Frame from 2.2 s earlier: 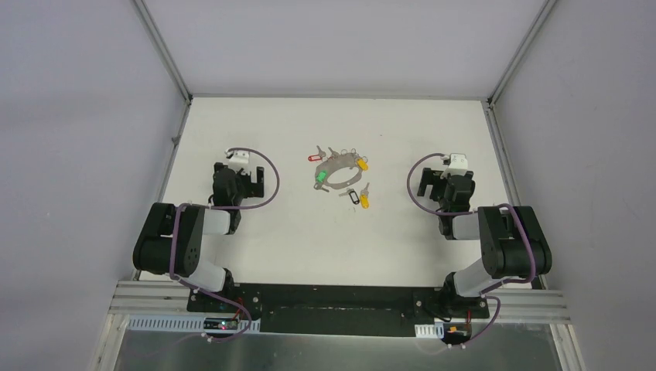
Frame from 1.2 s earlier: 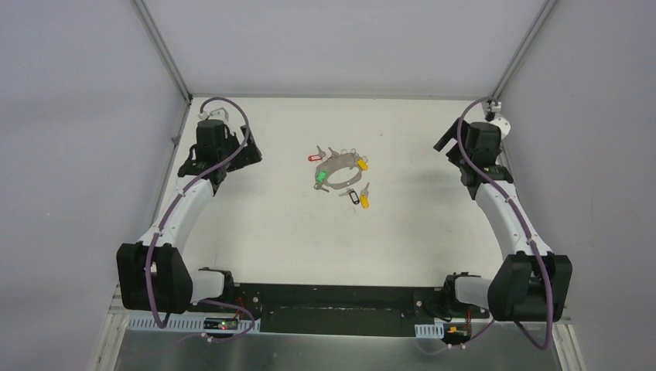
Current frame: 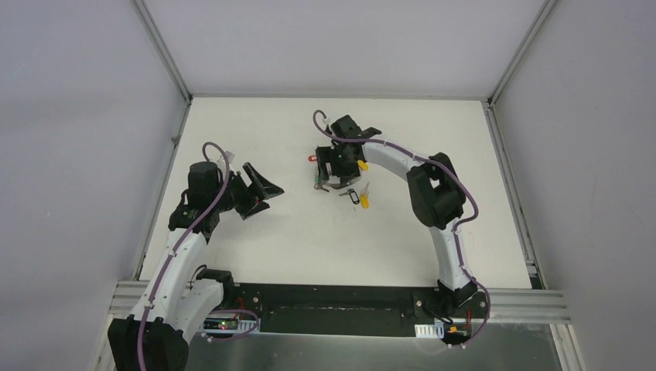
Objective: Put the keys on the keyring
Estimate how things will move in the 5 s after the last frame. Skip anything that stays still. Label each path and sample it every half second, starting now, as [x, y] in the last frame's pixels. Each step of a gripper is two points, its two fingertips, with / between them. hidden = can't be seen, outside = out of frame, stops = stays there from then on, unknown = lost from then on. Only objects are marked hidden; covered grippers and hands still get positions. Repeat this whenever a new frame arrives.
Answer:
large metal keyring with tagged keys: [339, 170] [339, 170] [339, 170] [339, 170] [331, 185] [320, 205] [311, 224] stops
key with black tag: [352, 196] [352, 196] [352, 196] [352, 196] [351, 201] [350, 209] [345, 221] [346, 225] hidden hidden [353, 230]
robot's left gripper: [269, 202]/[282, 187] [270, 199]/[282, 184] [268, 195]/[281, 181] [268, 197]/[281, 183] [268, 199]/[281, 184] [269, 203]/[282, 189] [266, 208]/[281, 194] [269, 233]/[283, 219] [279, 242]/[293, 232] [284, 225]/[296, 218] [278, 226]/[289, 221]
robot's right gripper: [320, 184]/[341, 182] [297, 204]/[314, 204] [293, 213]/[312, 211] [308, 170]/[329, 167] [310, 182]/[330, 179] [293, 213]/[311, 214] [298, 231]/[317, 232] [318, 224]/[338, 223] [325, 232]/[338, 232] [325, 253]/[334, 253] [320, 249]/[331, 248]

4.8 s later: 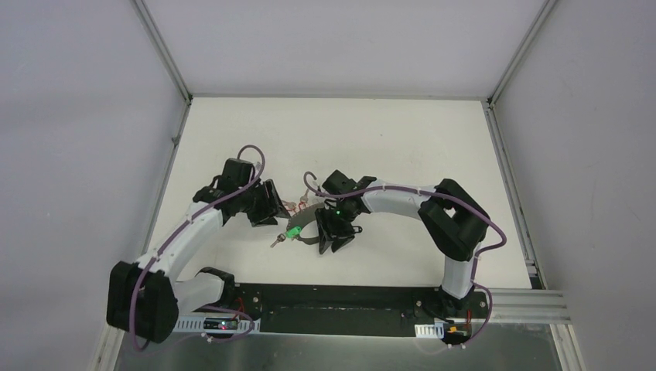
robot's left gripper: [279, 220]/[291, 214] [280, 233]/[291, 229] [263, 223]/[276, 218] [258, 225]/[272, 220] [257, 227]/[272, 222] [257, 226]/[272, 221] [256, 227]/[271, 222] [253, 221]/[267, 217] [256, 205]/[271, 206] [285, 195]/[295, 205] [297, 200]/[301, 212]
robot's right gripper: [321, 251]/[332, 250] [318, 248]/[330, 247] [297, 243]/[306, 242] [292, 243]/[304, 241] [289, 235]/[301, 233] [296, 235]/[297, 235] [297, 236]/[297, 236] [293, 225]/[293, 225] [312, 209]/[312, 209] [317, 206]/[317, 206] [318, 212]/[318, 212]

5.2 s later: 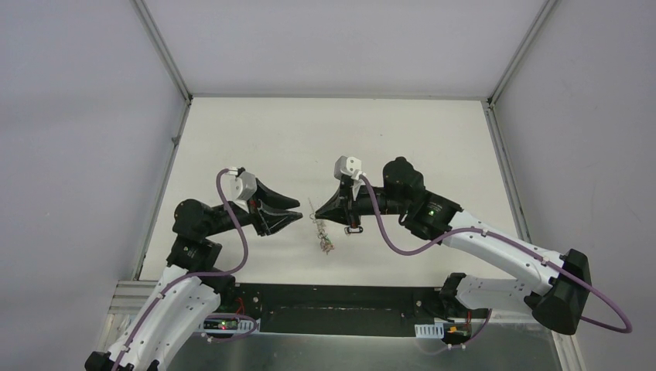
large metal keyring with tagged keys: [322, 232] [310, 233] [315, 232] [317, 234] [314, 235] [317, 234] [313, 236] [305, 238] [310, 229] [312, 225] [304, 226]
robot's left gripper: [300, 202]/[302, 213] [303, 210]/[304, 217] [308, 214]/[309, 220] [312, 215]/[312, 218] [314, 216]/[314, 217] [312, 216]/[312, 217] [307, 219]/[307, 220] [298, 220]/[298, 221] [303, 214]/[303, 215] [305, 202]/[305, 203] [296, 203]/[297, 204]
robot's right gripper: [315, 214]/[315, 214] [313, 214]/[313, 214] [312, 214]/[312, 214] [311, 215]/[311, 215] [312, 214]/[312, 214] [309, 225]/[314, 199] [313, 210]/[325, 184] [316, 206]/[330, 184] [315, 208]/[329, 187] [315, 208]/[329, 187] [334, 183]/[353, 179]

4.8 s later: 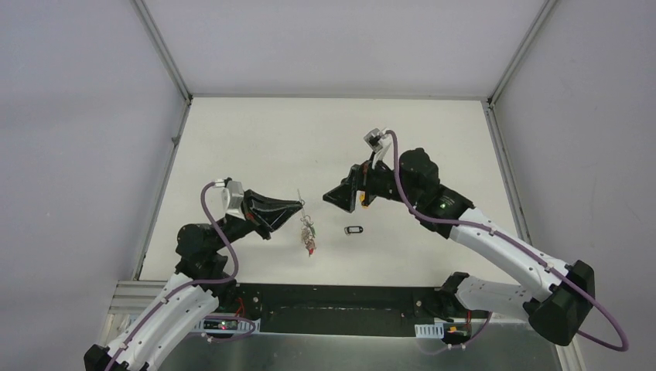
robot's right gripper: [324, 195]/[341, 182] [349, 195]/[370, 201] [350, 223]/[361, 226] [350, 231]/[354, 232] [344, 228]/[351, 229] [340, 232]/[350, 228] [339, 233]/[351, 228] [342, 231]/[350, 227] [347, 230]/[349, 229] [347, 226]/[348, 226] [340, 229]/[350, 225]

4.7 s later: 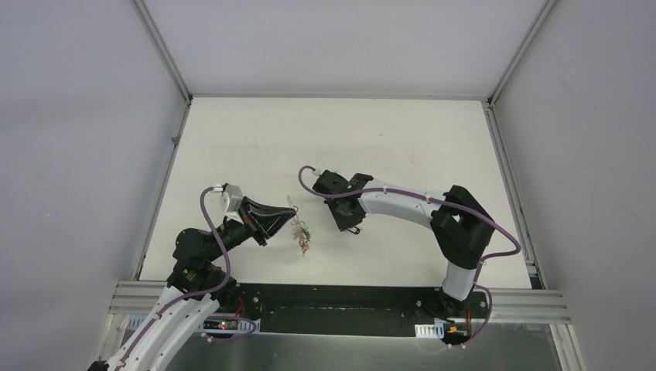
key with black tag: [353, 230] [353, 229] [353, 229] [353, 228] [354, 228] [353, 227] [352, 227] [343, 223] [346, 217] [343, 214] [337, 213]
robot's right gripper: [345, 228]/[349, 226] [339, 231]/[348, 227] [343, 229]/[345, 228] [345, 228]/[345, 228] [342, 225]/[348, 223] [338, 228]/[347, 223] [344, 226]/[346, 225] [345, 222]/[345, 222] [344, 212]/[344, 212] [342, 207]/[342, 206] [338, 207]/[338, 207]

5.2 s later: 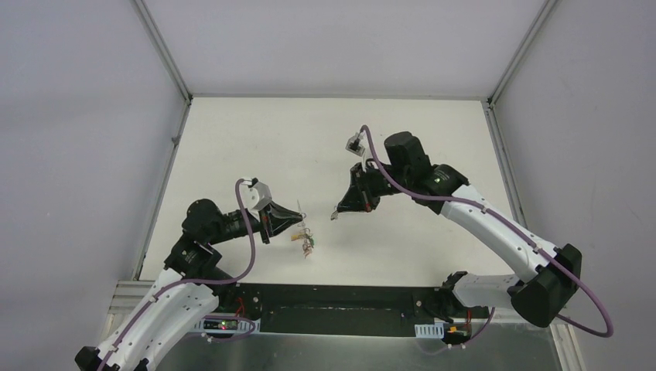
key with black tag: [335, 213] [325, 222] [314, 221] [311, 221] [310, 220] [309, 220] [310, 222] [308, 223] [309, 223] [315, 225] [316, 225]
robot's right gripper: [338, 208]/[338, 208] [325, 217]/[325, 217] [316, 218]/[316, 218] [310, 216]/[310, 216] [309, 216]/[309, 216] [309, 213]/[309, 213] [311, 214]/[311, 214] [311, 216]/[312, 213] [316, 212]/[318, 202] [320, 225]/[317, 212] [315, 221]/[313, 212]

